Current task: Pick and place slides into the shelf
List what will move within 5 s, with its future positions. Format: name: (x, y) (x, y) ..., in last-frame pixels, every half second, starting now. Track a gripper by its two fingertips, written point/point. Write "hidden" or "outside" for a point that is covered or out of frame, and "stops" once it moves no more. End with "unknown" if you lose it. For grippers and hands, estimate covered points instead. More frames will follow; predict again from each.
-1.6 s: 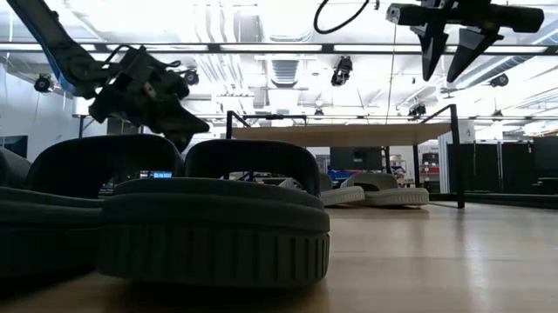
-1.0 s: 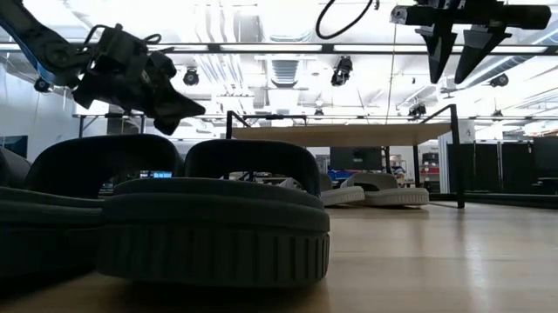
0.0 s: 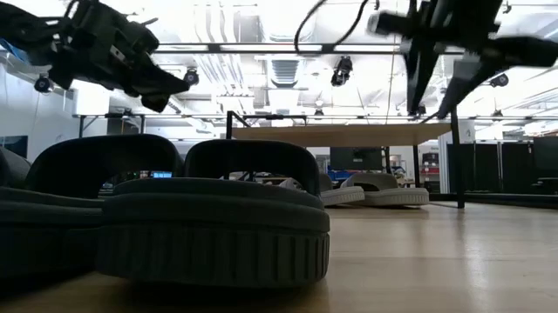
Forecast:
robot's left gripper: (187, 81)/(187, 81) (148, 96)/(148, 96) (130, 87)/(130, 87) (132, 91)/(132, 91) (141, 90)/(141, 90) (151, 100)/(151, 100) (169, 80)/(169, 80) (245, 4)/(245, 4) (267, 48)/(267, 48) (271, 91)/(271, 91) (272, 137)/(272, 137)
robot's right gripper: (413, 116)/(438, 121) (406, 124)/(426, 129) (368, 121)/(396, 132) (374, 122)/(403, 133) (440, 122)/(468, 125) (380, 134)/(401, 137) (348, 89)/(376, 96) (340, 53)/(361, 58) (349, 49)/(368, 51) (360, 65)/(378, 65) (362, 67)/(380, 67)

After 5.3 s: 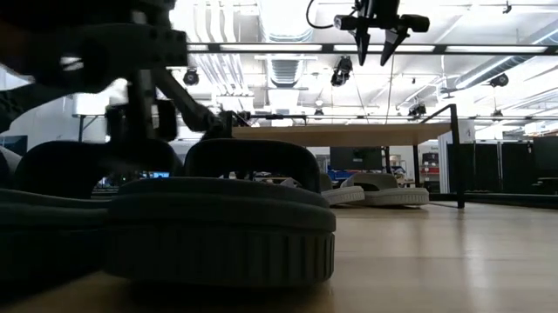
black slide sandal: (224, 217) (219, 217) (213, 217) (211, 217) (209, 217) (208, 217) (214, 217) (253, 215) (293, 213) (314, 213) (331, 213)
black slide sandal: (74, 211) (75, 211) (76, 211) (78, 211) (79, 210) (80, 210) (81, 212) (88, 218) (95, 223) (103, 227) (112, 230)
robot's left gripper: (270, 140)/(270, 140) (255, 155)/(255, 155) (252, 167)/(252, 167) (264, 164)/(264, 164) (271, 173)/(271, 173) (254, 178)/(254, 178) (261, 185)/(261, 185) (266, 184)/(266, 184) (274, 183)/(274, 183) (296, 167)/(296, 167) (275, 177)/(275, 177)
robot's right gripper: (362, 67)/(380, 67) (362, 67)/(380, 67) (360, 67)/(378, 67) (354, 66)/(372, 67) (354, 65)/(372, 66) (354, 65)/(372, 65) (352, 56)/(370, 57) (359, 21)/(375, 24) outside/(385, 3) outside outside

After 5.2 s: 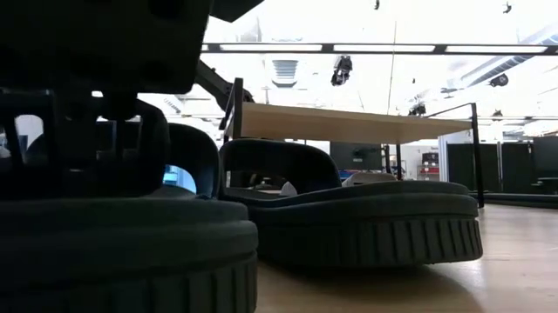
black slide sandal: (338, 213) (338, 213) (338, 213) (338, 213) (371, 227) (384, 233) (384, 233) (387, 231) (393, 224) stops
black slide sandal: (115, 231) (108, 228) (102, 225) (96, 223) (97, 221) (99, 222) (116, 223) (151, 216) (160, 210) (118, 202) (118, 202)
wooden shelf with black metal frame: (350, 139) (350, 139) (350, 139) (350, 139) (357, 134) stops
robot's left gripper: (278, 177)/(278, 177) (285, 165)/(285, 165) (290, 154)/(290, 154) (292, 156)/(292, 156) (295, 152)/(295, 152) (295, 157)/(295, 157) (305, 159)/(305, 159) (315, 150)/(315, 150) (308, 147)/(308, 147) (261, 183)/(261, 183) (272, 181)/(272, 181)

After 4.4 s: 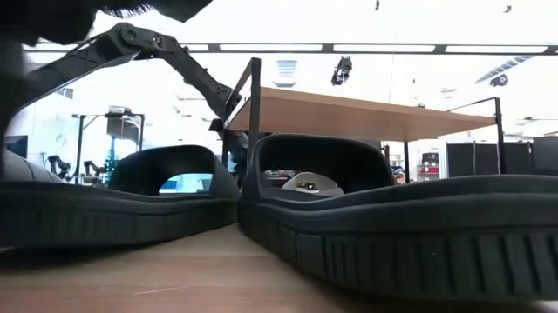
robot's left gripper: (264, 183)/(264, 183) (273, 176)/(273, 176) (283, 186)/(283, 186) (297, 176)/(297, 176) (301, 179)/(301, 179) (292, 175)/(292, 175) (296, 177)/(296, 177) (281, 165)/(281, 165) (266, 76)/(266, 76) (270, 27)/(270, 27) (270, 52)/(270, 52)

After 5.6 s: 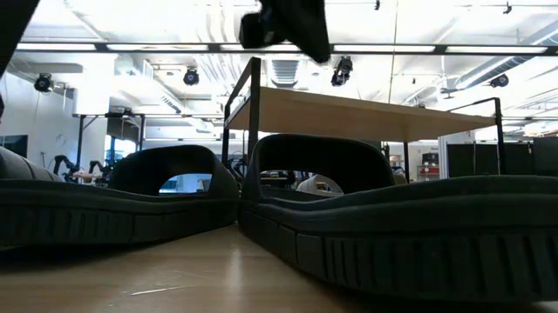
wooden shelf with black metal frame: (359, 132) (357, 138) (355, 143) (355, 144) (355, 144) (352, 144) (344, 145) (335, 145) (328, 145) (322, 145) (317, 144)
robot's left gripper: (321, 63)/(321, 63) (292, 110)/(292, 110) (251, 142)/(251, 142) (265, 69)/(265, 69) (254, 54)/(254, 54) (248, 56)/(248, 56) (241, 71)/(241, 71) (241, 73)/(241, 73) (241, 74)/(241, 74) (234, 86)/(234, 86) (233, 83)/(233, 83)
robot's right gripper: outside outside outside outside (449, 55)/(468, 58) (488, 109)/(505, 105) (481, 122)/(481, 122) (434, 122)/(434, 122) (409, 122)/(409, 122) (406, 114)/(407, 114) (404, 95)/(405, 95)

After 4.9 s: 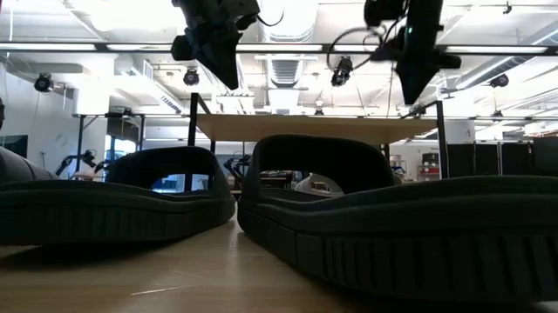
black slide sandal: (394, 224) (394, 224) (394, 224) (394, 224) (394, 224) (394, 224) (313, 206) (304, 191) (291, 189) (299, 190) (296, 193)
robot's left gripper: (234, 86)/(234, 86) (221, 39)/(221, 39) (200, 36)/(200, 36) (171, 43)/(171, 43) (121, 68)/(121, 68) (106, 65)/(106, 65) (103, 64)/(103, 64) (100, 70)/(100, 70) (102, 70)/(102, 70) (106, 66)/(106, 66) (106, 66)/(106, 66)
robot's right gripper: (408, 106)/(408, 106) (412, 59)/(412, 59) (477, 51)/(477, 52) (442, 20)/(449, 35) (360, 65)/(369, 68) (346, 112)/(353, 102) (296, 171)/(303, 147) (299, 170)/(299, 169) (287, 163)/(288, 156) (291, 163)/(290, 147) (295, 179)/(297, 157)

